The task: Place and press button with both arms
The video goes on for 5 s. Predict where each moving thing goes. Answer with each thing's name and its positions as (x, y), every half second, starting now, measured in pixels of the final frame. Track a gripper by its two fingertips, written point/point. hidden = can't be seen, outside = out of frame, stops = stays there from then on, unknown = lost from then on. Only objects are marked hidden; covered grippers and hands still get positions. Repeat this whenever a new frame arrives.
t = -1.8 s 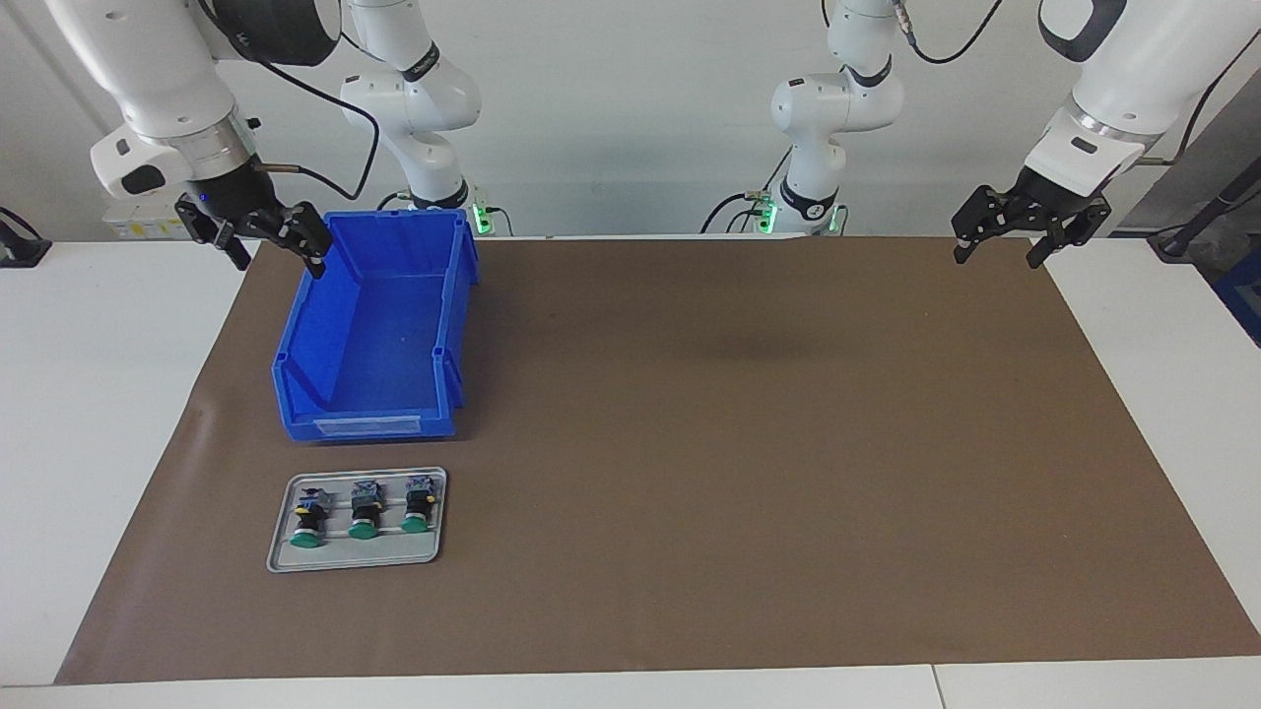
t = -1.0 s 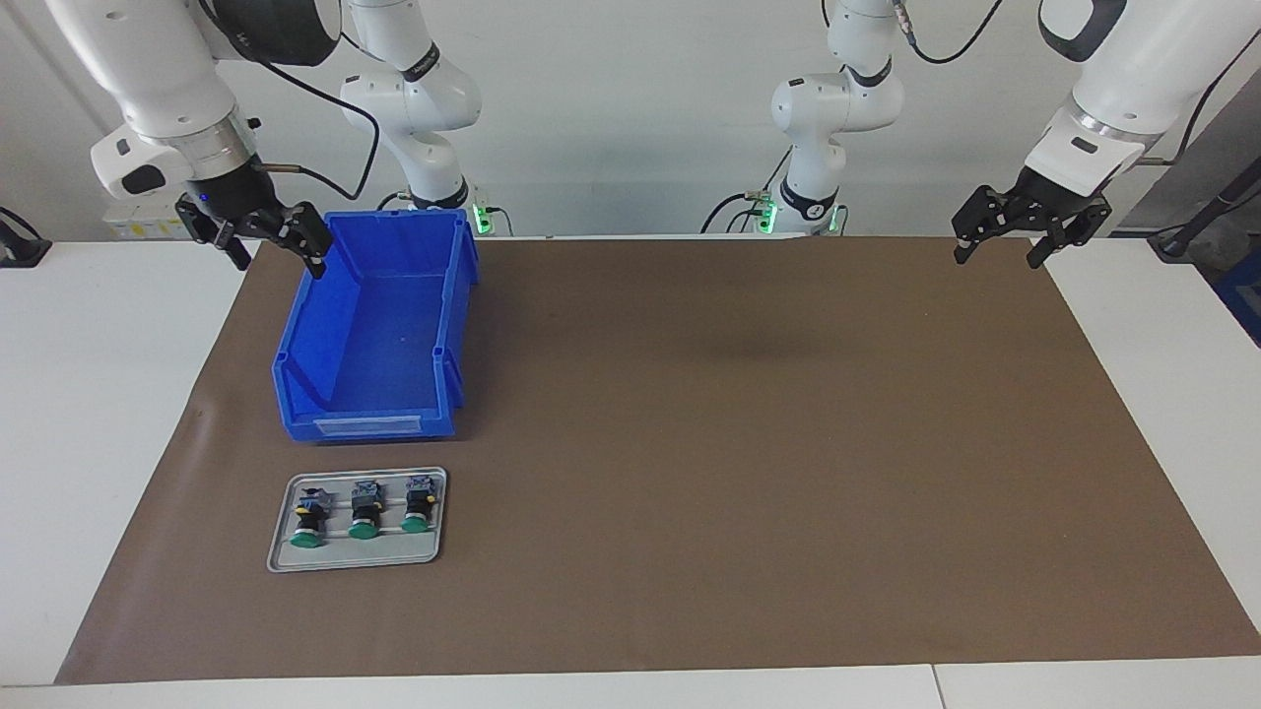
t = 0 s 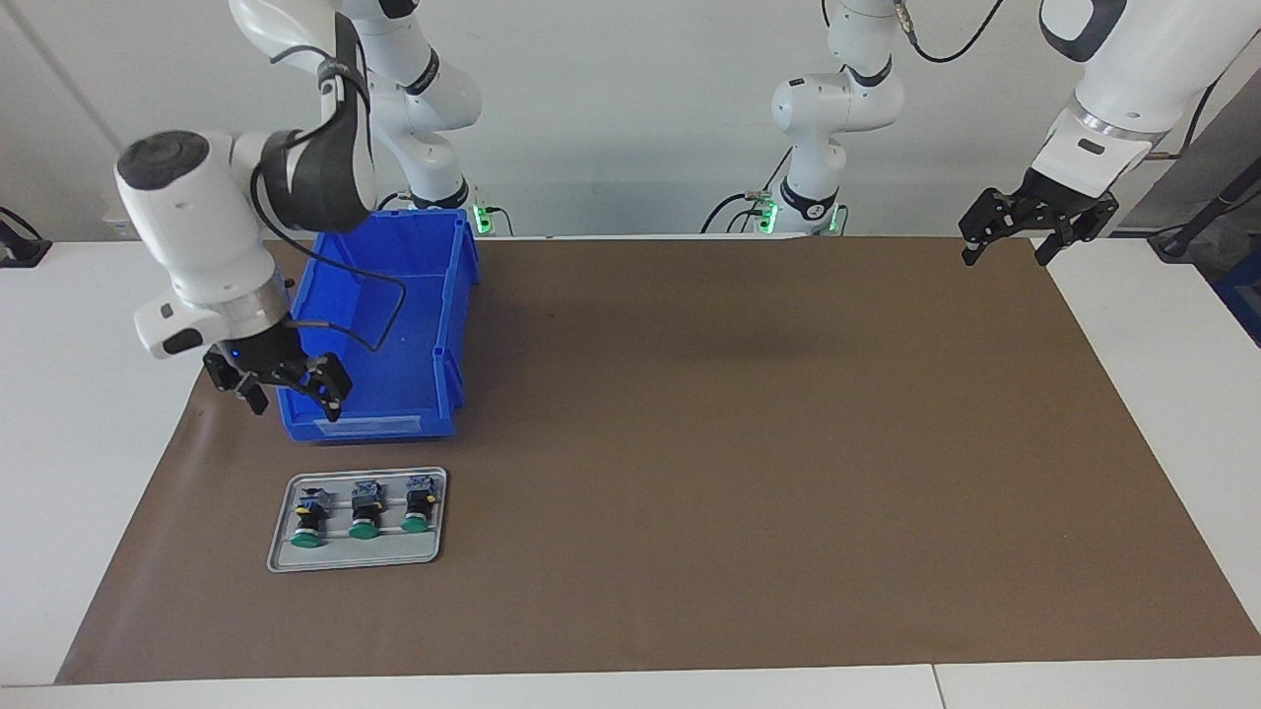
green push button: (365, 510) (365, 510) (365, 510) (363, 512) (362, 516) (370, 515) (441, 489) (593, 428) (664, 400) (667, 405) (670, 410)
robot's right gripper: (265, 412)/(334, 419) (315, 499)/(380, 500) (332, 508)/(392, 507) (339, 504)/(391, 504) (349, 513)/(375, 513) (336, 506)/(359, 516) (442, 485)/(453, 505) (601, 420)/(607, 440) (667, 396)/(670, 414) (674, 405)/(677, 422) (673, 392)/(687, 425)

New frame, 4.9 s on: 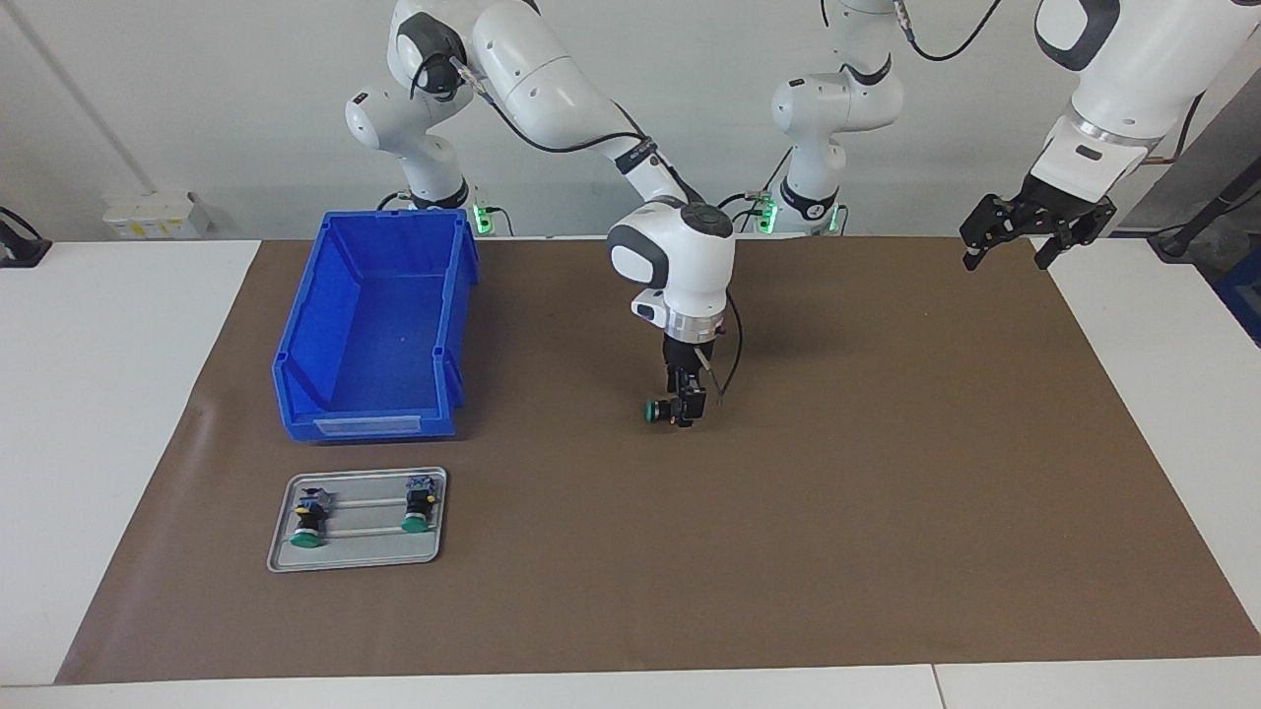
green push button: (670, 410) (670, 410) (670, 410) (670, 410) (670, 410) (670, 410) (670, 410) (670, 410) (669, 410) (675, 411) (706, 416)
robot's left gripper: (974, 264)/(1041, 261) (978, 278)/(1049, 276) (899, 276)/(973, 293) (800, 296)/(859, 333) (693, 354)/(730, 398) (658, 386)/(685, 429) (653, 387)/(677, 430) (646, 384)/(667, 426) (642, 389)/(660, 426) (644, 409)/(653, 426) (679, 422)/(693, 440)
robot's right gripper: (674, 396)/(683, 425) (612, 389)/(639, 425) (469, 388)/(510, 423) (317, 347)/(373, 374) (245, 279)/(311, 297) (253, 268)/(319, 282) (252, 246)/(321, 258) (270, 246)/(338, 256) stops

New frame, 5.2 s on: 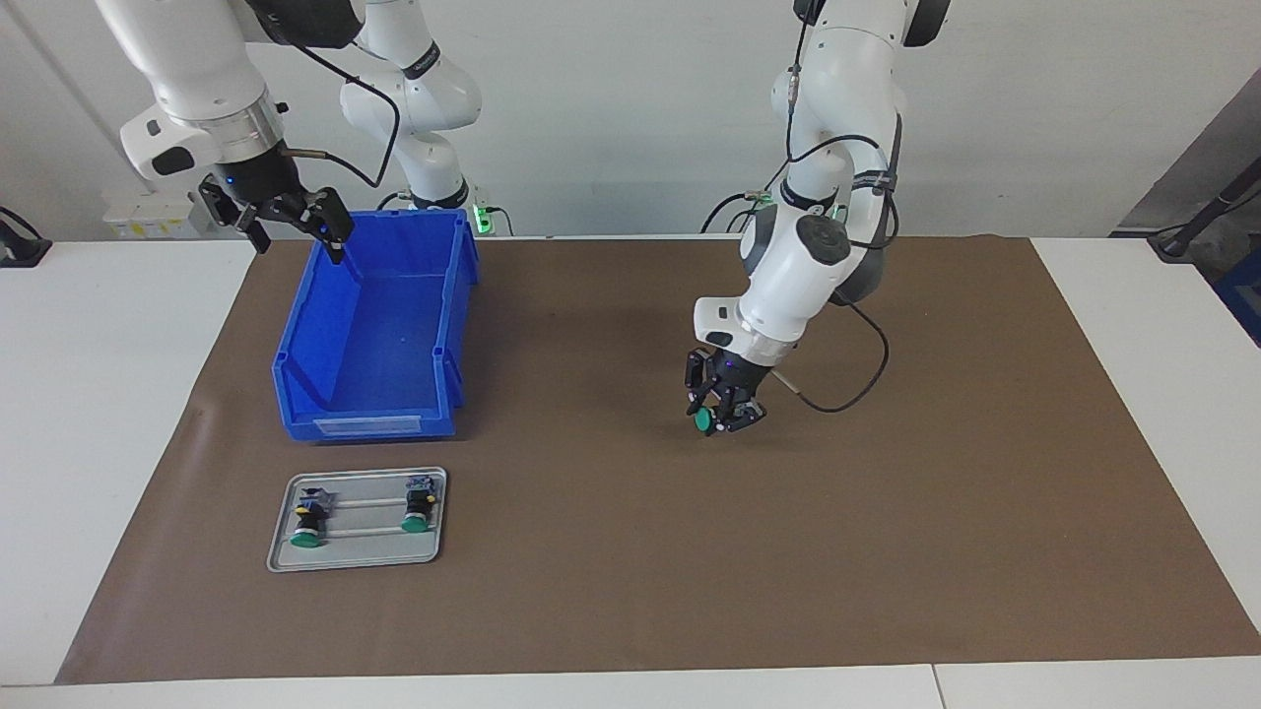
green push button: (719, 418) (733, 406) (747, 393) (750, 377) (753, 365) stops
robot's left gripper: (692, 417)/(708, 434) (720, 406)/(734, 425) (730, 387)/(745, 406) (740, 364)/(753, 383) (745, 346)/(756, 365) (745, 342)/(761, 369) (771, 343)/(788, 371) (802, 327)/(817, 357) (830, 321)/(845, 344) (823, 326)/(831, 334) (815, 351)/(815, 351)

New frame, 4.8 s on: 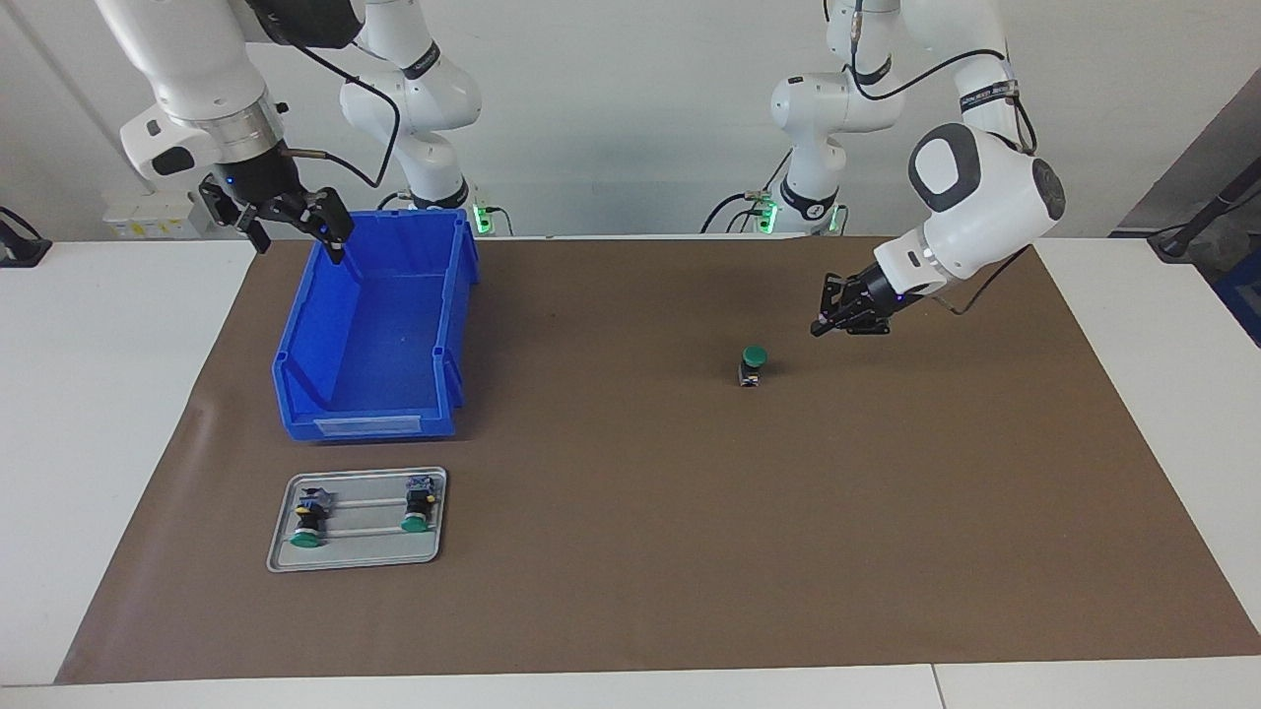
robot's left gripper: (817, 331)/(817, 331) (793, 359)/(794, 359) (762, 357)/(763, 357) (755, 359)/(756, 359) (757, 360)/(757, 360) (766, 352)/(767, 352) (820, 358)/(830, 358) (878, 334)/(934, 336) (949, 278)/(1017, 280) (963, 262)/(1033, 264) (956, 261)/(1025, 264)

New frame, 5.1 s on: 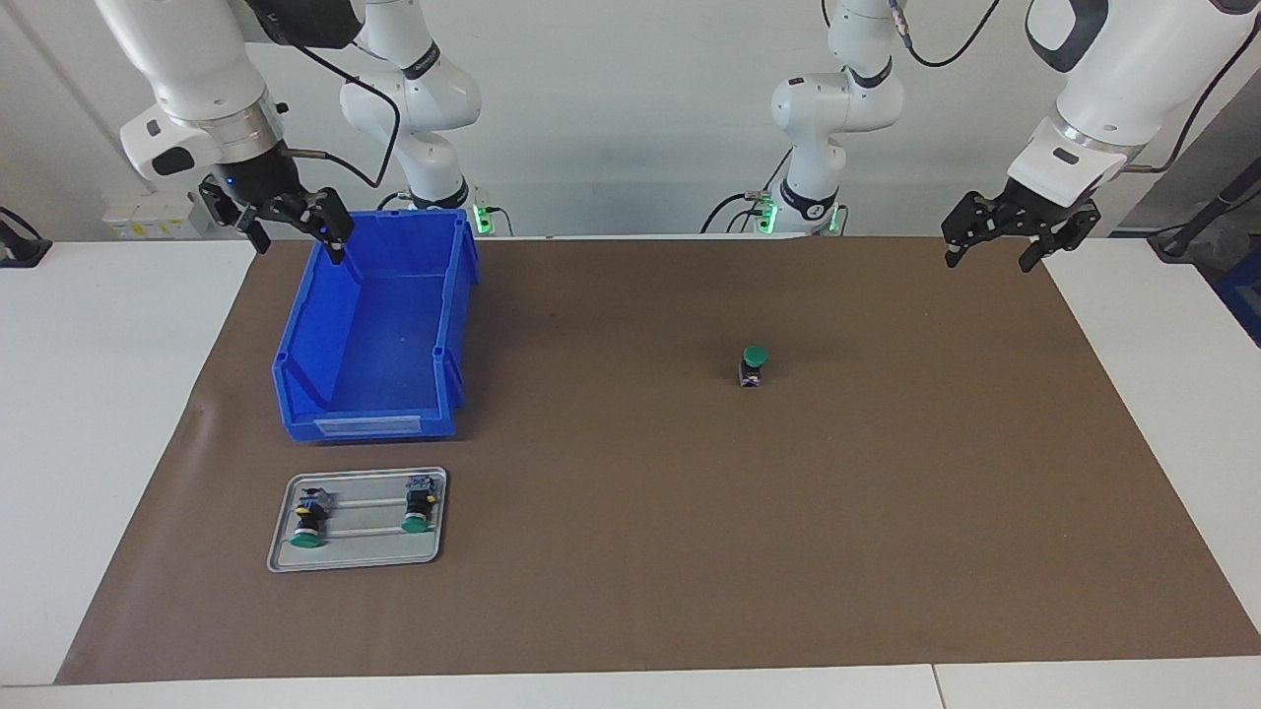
robot's right gripper: (267, 248)/(336, 258) (267, 248)/(336, 258) (267, 248)/(337, 258) (267, 250)/(337, 260) (397, 281)/(466, 284) (598, 329)/(660, 329) (695, 348)/(751, 349) (734, 359)/(787, 355) (729, 366)/(781, 361) (728, 371)/(778, 367) (738, 373)/(771, 370)

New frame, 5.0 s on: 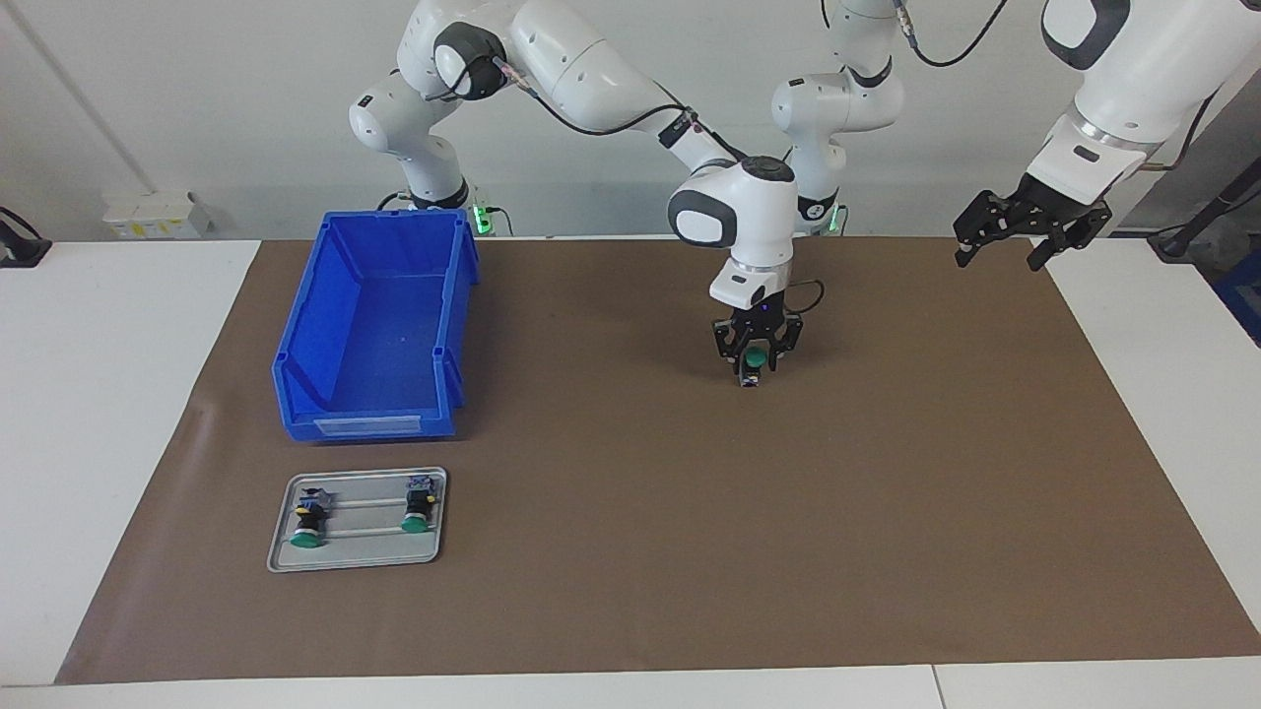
green push button: (751, 366) (751, 367) (750, 369) (672, 353) (502, 350) (394, 353) (374, 362) (374, 370) stops
robot's right gripper: (738, 373)/(771, 370) (740, 372)/(770, 369) (741, 379)/(760, 378) (673, 360)/(696, 361) (482, 357)/(507, 359) (380, 359)/(404, 359) (351, 378)/(372, 376) (368, 376)/(388, 375) (358, 377)/(398, 374) (319, 372)/(379, 371) (273, 324)/(338, 329)

